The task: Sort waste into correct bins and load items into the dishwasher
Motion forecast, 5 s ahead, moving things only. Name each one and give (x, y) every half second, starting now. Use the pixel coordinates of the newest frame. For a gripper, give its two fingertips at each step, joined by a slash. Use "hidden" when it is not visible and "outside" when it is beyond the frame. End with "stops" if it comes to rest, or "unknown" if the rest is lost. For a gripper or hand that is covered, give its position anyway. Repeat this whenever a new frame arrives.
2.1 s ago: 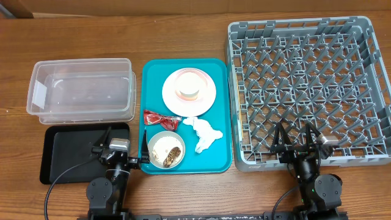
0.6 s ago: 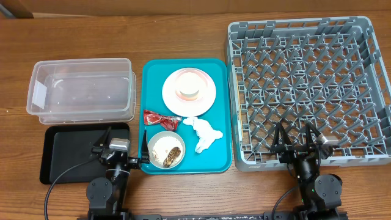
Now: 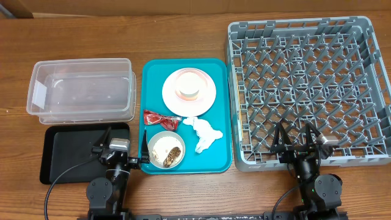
robot's left gripper: (112, 127)/(145, 131) (120, 126)/(150, 131) (123, 127)/(151, 131) (126, 132)/(154, 138) (114, 124)/(147, 120) (131, 108)/(131, 108) (133, 122)/(137, 119) (150, 115)/(162, 107) (156, 118)/(166, 110) (161, 122)/(168, 117) (164, 116)/(164, 116)

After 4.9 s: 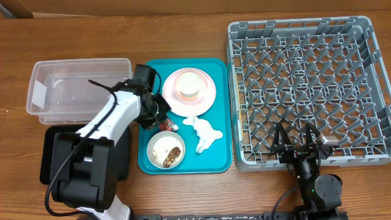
red candy wrapper: (162, 122) (150, 95) (105, 89) (96, 95) (91, 98) stops
robot's left gripper: (165, 119)/(165, 118) (150, 78)/(150, 78) (97, 79)/(97, 79) (89, 87)/(90, 85) (90, 89)/(102, 80) (155, 102)/(172, 97) (192, 118)/(213, 118) (189, 119)/(215, 119) (191, 124)/(213, 123) (193, 126)/(211, 125) (197, 128)/(206, 128)

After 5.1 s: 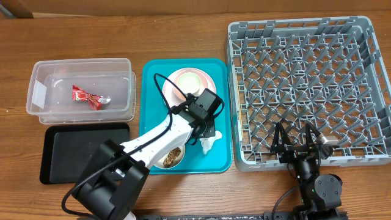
crumpled white napkin: (206, 136) (188, 114) (123, 92) (112, 94) hidden hidden (106, 96) stops
robot's left gripper: (200, 129)/(204, 128) (181, 100)/(181, 100) (111, 84)/(113, 83) (104, 85)/(110, 82) (110, 92)/(128, 84) (162, 123)/(179, 121) (184, 149)/(195, 150) (183, 151)/(191, 151) (185, 152)/(191, 152) (185, 151)/(190, 151) (184, 153)/(185, 153)

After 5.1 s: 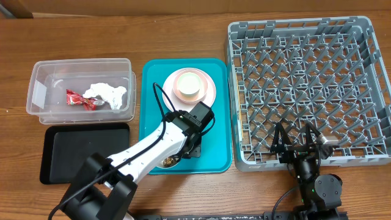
small grey bowl: (166, 150) (143, 143) (115, 139) (94, 136) (87, 135) (86, 132) (88, 126) (88, 120) (90, 118) (92, 120) (104, 124)
brown food scrap: (172, 159) (148, 151) (120, 145) (96, 142) (89, 145) (87, 145) (86, 150) (84, 160) (82, 164) stops
white rice: (165, 150) (142, 145) (114, 141) (92, 140) (85, 149) (84, 157) (88, 157) (90, 153) stops
robot's left gripper: (184, 152)/(184, 152) (177, 144)/(177, 144) (132, 131)/(132, 131) (105, 122)/(105, 122) (90, 124)/(90, 124) (88, 125)/(88, 125) (89, 119)/(89, 119) (86, 114)/(86, 114) (86, 113)/(86, 113) (88, 115)/(88, 115) (96, 118)/(96, 118)

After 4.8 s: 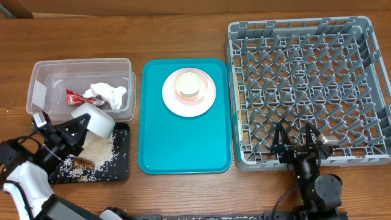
small grey bowl: (93, 121) (124, 128) (162, 133) (181, 147) stops
white cup: (189, 85) (189, 85) (189, 85) (189, 85) (189, 85) (189, 85) (189, 85) (189, 85) (190, 86) (189, 83) (182, 74)
robot's left gripper: (89, 115)/(89, 115) (122, 120)/(122, 120) (176, 125)/(176, 125) (192, 145)/(196, 145) (184, 130)/(197, 130) (170, 91)/(186, 87) (172, 88)/(184, 85) (174, 94)/(186, 90) (178, 92)/(183, 90) (180, 91)/(180, 91) (167, 69)/(167, 69)

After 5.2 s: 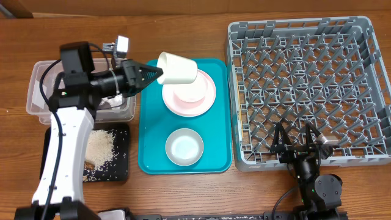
white cup: (177, 69) (180, 78) (196, 89) (219, 106) (224, 110) (223, 109) (223, 107) (225, 105) (229, 97) (243, 68) (251, 51)
robot's left gripper: (162, 72)/(162, 72) (167, 78)/(167, 78) (185, 86)/(185, 86) (208, 100)/(208, 100) (214, 102)/(214, 102) (214, 101)/(214, 101) (214, 101)/(214, 101) (214, 99)/(214, 100) (186, 75)/(185, 75) (181, 70)/(183, 68) (175, 80)/(182, 76)
robot's right gripper: (278, 124)/(306, 123) (266, 129)/(291, 122) (270, 136)/(292, 127) (242, 146)/(249, 125) (235, 128)/(242, 114) (229, 123)/(234, 111) (224, 120)/(229, 111) (225, 115)/(231, 107) (229, 113)/(239, 110) (254, 75)/(275, 78) (245, 59)/(264, 61)

